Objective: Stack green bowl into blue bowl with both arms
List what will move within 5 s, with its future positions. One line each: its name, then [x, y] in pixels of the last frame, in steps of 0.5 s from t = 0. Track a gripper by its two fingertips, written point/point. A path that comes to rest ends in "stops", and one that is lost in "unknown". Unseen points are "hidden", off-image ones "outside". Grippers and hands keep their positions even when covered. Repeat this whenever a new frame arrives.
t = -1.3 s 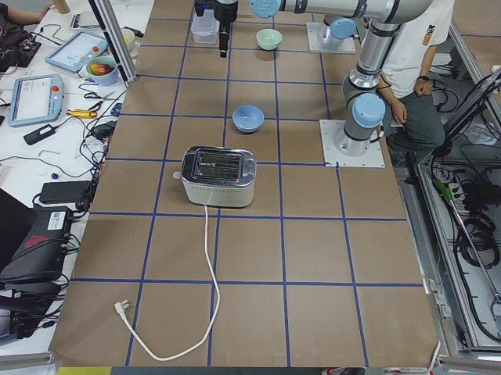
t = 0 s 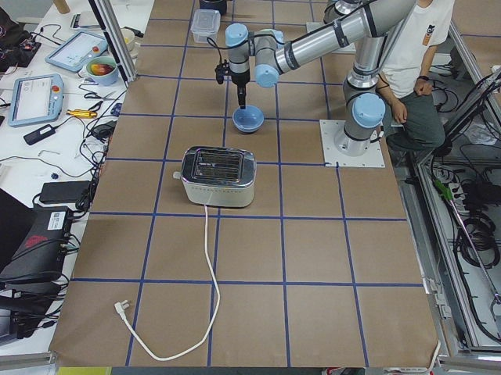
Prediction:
blue bowl: [248, 119] [245, 113] [241, 107] [238, 100] [234, 78] [232, 75] stops
right gripper: [243, 109]/[243, 105] [241, 104]/[241, 100] [239, 99]/[239, 96] [238, 92]/[238, 90] [234, 70]/[234, 68] [226, 68]/[227, 65] [219, 68]/[219, 64] [214, 65]/[214, 61] [216, 62]/[216, 58] [221, 60]/[221, 56] [225, 58]/[225, 54]

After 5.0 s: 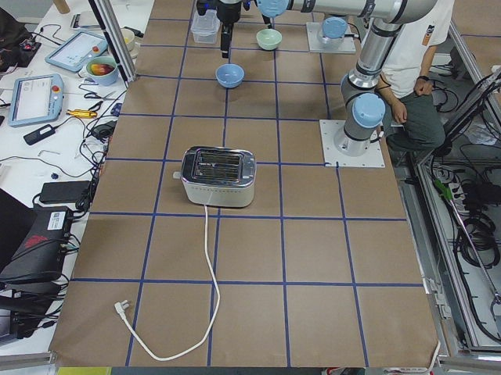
green bowl: [268, 39] [267, 39] [266, 38] [243, 30] [222, 29] [221, 56] [226, 65] [229, 71] stops
left gripper: [270, 29]/[268, 26] [268, 30]/[267, 28] [266, 32]/[266, 30] [242, 24]/[242, 22] [221, 23]/[221, 21] [220, 49]/[219, 47] [220, 49]/[218, 46] [220, 41]/[217, 38] [220, 21]/[218, 18] outside outside

